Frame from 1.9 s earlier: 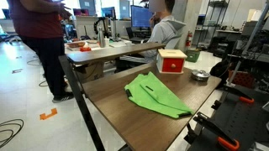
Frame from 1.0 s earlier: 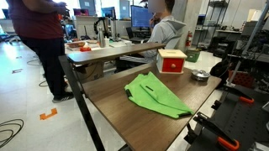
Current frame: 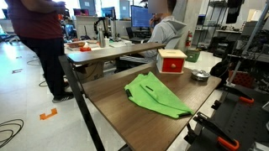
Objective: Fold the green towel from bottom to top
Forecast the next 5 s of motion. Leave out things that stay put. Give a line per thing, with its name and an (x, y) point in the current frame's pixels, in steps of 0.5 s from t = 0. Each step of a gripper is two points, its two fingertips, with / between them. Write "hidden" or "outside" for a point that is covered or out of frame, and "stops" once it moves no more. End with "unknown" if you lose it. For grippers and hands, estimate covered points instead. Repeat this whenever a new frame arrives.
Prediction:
green towel: (156, 96) (156, 96) (156, 96) (156, 96) (156, 96) (155, 96) (154, 95) (151, 94) (148, 93) stops
gripper: (233, 17)/(231, 24) (208, 39)/(213, 50) (193, 57)/(205, 67) (195, 79)/(211, 89) (193, 93)/(208, 106) (183, 99)/(195, 114) (176, 100)/(185, 115) (171, 97)/(178, 112) (169, 96)/(175, 111) (170, 95)/(176, 111) (178, 94)/(186, 111)

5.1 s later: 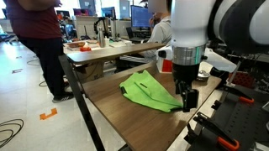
green towel: (148, 93) (147, 91) (145, 90) (142, 87) (139, 83) (139, 75) (139, 72) (137, 74) (135, 74) (136, 76) (136, 76)
gripper: (178, 94)/(186, 111) (176, 98)/(181, 110) (172, 103)/(173, 105) (167, 98)/(167, 98) (161, 84)/(161, 85) (156, 65)/(156, 65) (155, 58)/(155, 58) (153, 63)/(153, 64) (151, 64)/(151, 65) (151, 68)/(151, 69) (148, 66)/(146, 70)

